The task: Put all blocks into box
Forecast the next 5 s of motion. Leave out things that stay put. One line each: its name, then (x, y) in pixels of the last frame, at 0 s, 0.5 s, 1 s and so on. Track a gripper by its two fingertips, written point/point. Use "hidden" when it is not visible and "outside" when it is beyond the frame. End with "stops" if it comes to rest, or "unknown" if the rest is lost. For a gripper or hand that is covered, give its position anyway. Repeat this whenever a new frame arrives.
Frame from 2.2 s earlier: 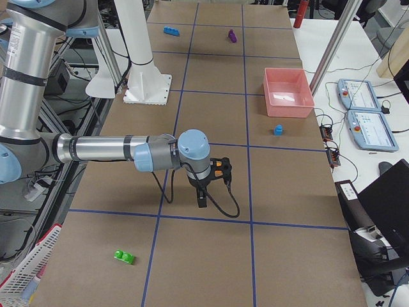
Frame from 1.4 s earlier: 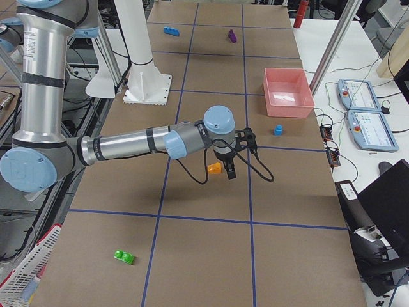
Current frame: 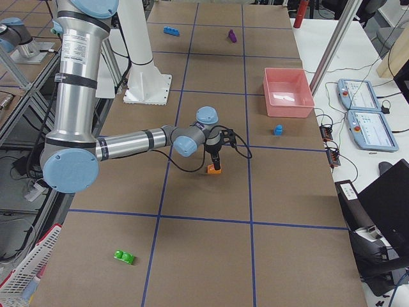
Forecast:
orange block: (215, 169) (215, 168) (216, 166) (219, 162) (241, 131) (264, 101) (276, 94) (286, 93) (286, 96) (284, 99) (282, 102)
robot's right gripper: (215, 155)/(218, 169) (214, 160)/(217, 174) (213, 162)/(215, 174) (216, 161)/(217, 167) (237, 138)/(238, 143) (261, 99)/(262, 105) (282, 82)/(283, 87) (287, 90)/(287, 94) (285, 91)/(287, 99) (290, 86)/(293, 97) (292, 73)/(295, 84)

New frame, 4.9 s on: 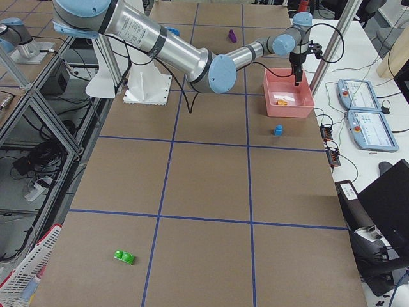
purple block: (232, 36) hidden hidden hidden hidden hidden hidden (247, 35) (263, 46) (270, 58) (273, 70)
robot's left gripper: outside (233, 8)/(227, 12) (233, 21)/(226, 25) (235, 27)/(226, 31) (235, 32)/(228, 35) (232, 34)/(229, 36) (234, 32)/(232, 34) (244, 33)/(244, 34) (259, 45)/(260, 46) (270, 62)/(272, 64) (274, 71)/(276, 74)
robot's right gripper: (293, 75)/(296, 86) (281, 79)/(285, 91) (250, 96)/(255, 110) (231, 105)/(235, 120) (229, 106)/(233, 121) (229, 106)/(233, 120) (230, 106)/(234, 120) (235, 110)/(240, 124) (238, 114)/(243, 128) stops

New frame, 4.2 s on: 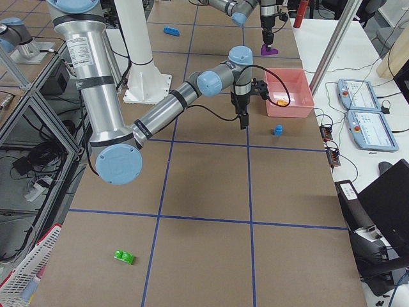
purple block: (269, 51) (271, 62) (273, 74) (275, 84) hidden hidden hidden hidden hidden (275, 84) (275, 84)
small blue block: (278, 130) (278, 130) (278, 130) (278, 130) (278, 130) (278, 130) (278, 130) (278, 130) (280, 129) (289, 119) (286, 105)
robot's left gripper: (265, 50)/(267, 52) (272, 68)/(274, 70) (274, 71)/(276, 74) (273, 65)/(277, 73) (259, 51)/(259, 59) (238, 35)/(235, 42) stops
robot's right gripper: (238, 114)/(243, 128) (239, 114)/(244, 128) (239, 114)/(244, 128) (243, 115)/(248, 129) (258, 121)/(263, 135) (271, 123)/(277, 136) (277, 119)/(281, 131) (277, 123)/(281, 134) (279, 128)/(280, 133) (290, 115)/(291, 120) (297, 80)/(297, 85)

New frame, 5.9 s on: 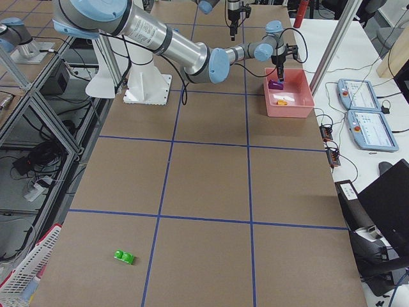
small blue block: (281, 79) (280, 83) (280, 88) stops
robot's left gripper: (235, 35)/(232, 41) (234, 35)/(232, 41) (231, 32)/(229, 39) (221, 27)/(219, 34) (204, 27)/(201, 35) (191, 25)/(186, 33) (186, 23)/(181, 30) (180, 25)/(175, 32) (175, 28)/(169, 34) (172, 30)/(168, 34) (171, 30)/(168, 34)
robot's right gripper: (282, 77)/(282, 81) (281, 72)/(280, 82) (280, 63)/(280, 73) (270, 65)/(270, 76) (250, 84)/(252, 97) (221, 104)/(224, 118) (204, 116)/(206, 131) (191, 125)/(194, 141) (186, 129)/(189, 145) stops

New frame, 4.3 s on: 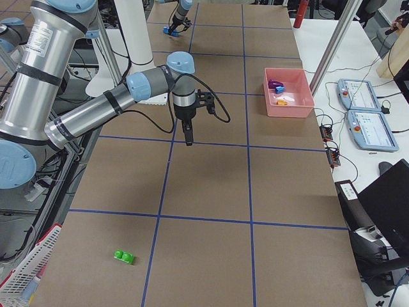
long blue block: (171, 31) (171, 31) (172, 31) (173, 29) (190, 31) (211, 35) (231, 39) (254, 46) (276, 52) (279, 70) (280, 89)
robot's left gripper: (172, 30)/(168, 34) (172, 30)/(168, 34) (171, 31)/(169, 33) (172, 28)/(170, 30) (186, 34)/(185, 36) (206, 36)/(206, 38) (230, 39)/(231, 40) (256, 44)/(258, 46) (276, 50)/(279, 53) (284, 61)/(288, 64) (281, 68)/(286, 72)
robot's right gripper: (187, 129)/(190, 145) (187, 128)/(190, 144) (187, 128)/(190, 144) (188, 128)/(191, 144) (189, 129)/(192, 145) (188, 134)/(192, 150) (187, 144)/(191, 160) (180, 157)/(183, 176) (168, 169)/(171, 189) (156, 180)/(158, 201) (150, 191)/(151, 212)

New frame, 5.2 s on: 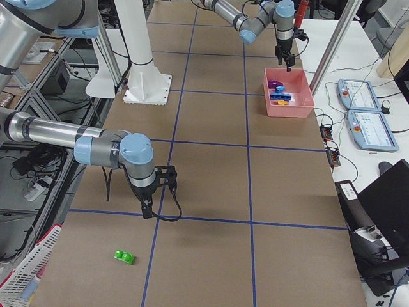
robot's left gripper: (280, 66)/(287, 72) (273, 52)/(278, 61) (262, 26)/(261, 34) outside/(253, 5) outside outside stops
robot's right gripper: (149, 193)/(150, 215) (138, 197)/(137, 219) (128, 208)/(125, 231) (125, 223)/(120, 246) (121, 231)/(114, 254) (122, 235)/(115, 259) (124, 238)/(115, 261) (125, 240)/(117, 264) (130, 239)/(124, 262) (125, 244)/(120, 268) (123, 250)/(120, 267)

